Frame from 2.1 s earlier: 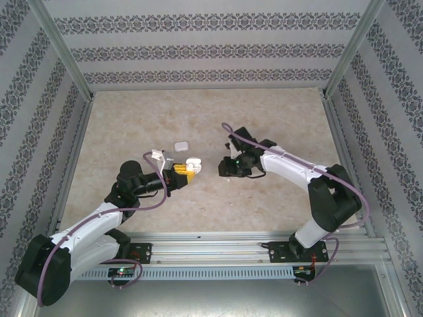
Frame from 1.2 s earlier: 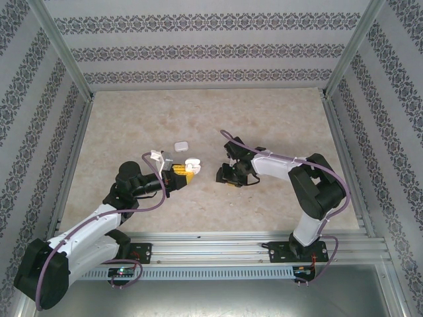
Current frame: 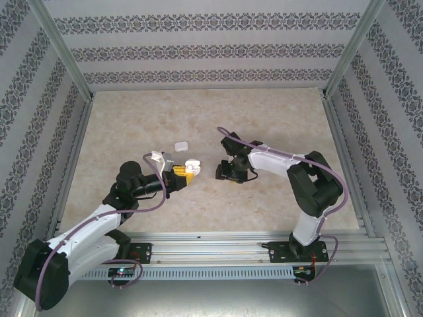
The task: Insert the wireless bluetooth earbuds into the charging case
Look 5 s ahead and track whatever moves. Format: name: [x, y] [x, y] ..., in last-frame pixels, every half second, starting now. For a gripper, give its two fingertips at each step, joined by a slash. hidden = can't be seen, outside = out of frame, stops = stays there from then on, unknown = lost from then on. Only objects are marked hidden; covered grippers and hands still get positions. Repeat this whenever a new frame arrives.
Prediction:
round white charging case: [192, 167] [190, 168] [190, 168] [190, 169] [190, 169] [192, 166] [194, 161] [194, 158] stops
white earbud: hidden [223, 174] [224, 174] hidden hidden hidden hidden hidden [194, 151] stops
robot's left gripper: [192, 173]/[192, 174] [190, 173]/[190, 174] [190, 173]/[190, 174] [190, 174]/[190, 175] [190, 175]/[190, 176] [191, 171]/[192, 172] [194, 166]/[194, 167] [194, 164]/[195, 164] stops
robot's right gripper: [220, 178]/[231, 180] [214, 170]/[225, 171] [219, 173]/[228, 173] [220, 173]/[226, 172] [222, 173]/[226, 172] [223, 150]/[227, 149] [210, 141]/[214, 139] [199, 147]/[203, 144] [197, 150]/[200, 148] [194, 152]/[197, 150] [193, 154]/[197, 151]

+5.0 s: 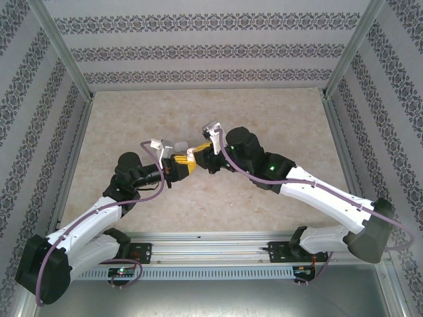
round white charging case: [194, 157] [193, 156] [193, 154] [192, 153] [192, 153] [192, 153] [194, 154] [196, 158] [196, 161] [191, 171] [186, 181]
robot's left gripper: [194, 161]/[194, 162] [194, 161]/[194, 161] [193, 159]/[194, 160] [193, 159]/[193, 159] [193, 159]/[193, 159] [193, 159]/[193, 159] [193, 160]/[194, 161] [196, 164]/[197, 164] [197, 163]/[197, 163] [195, 162]/[196, 162] [188, 183]/[189, 183]
robot's right gripper: [193, 154]/[197, 151] [193, 158]/[197, 154] [192, 158]/[203, 150] [194, 154]/[204, 150] [197, 152]/[205, 150] [199, 152]/[206, 151] [202, 147]/[210, 146] [195, 149]/[203, 151] [193, 152]/[199, 152] [205, 151]/[211, 148] [216, 161]/[226, 160]

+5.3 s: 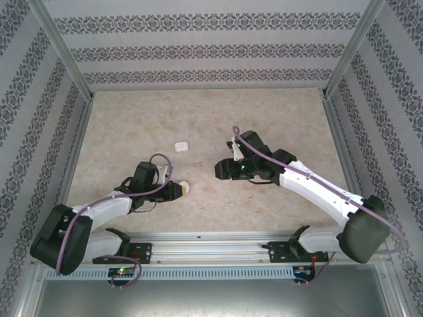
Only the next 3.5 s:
robot's left gripper: [182, 192]/[183, 191] [178, 195]/[182, 193] [163, 171]/[173, 170] [133, 133]/[157, 135] [122, 141]/[147, 143] [125, 136]/[149, 139] [127, 140]/[150, 142] [131, 149]/[152, 151]
robot's right gripper: [217, 172]/[228, 172] [221, 172]/[233, 172] [259, 147]/[283, 149] [281, 141]/[308, 143] [283, 150]/[308, 153] [279, 145]/[303, 147] [276, 145]/[299, 146] [276, 144]/[299, 145]

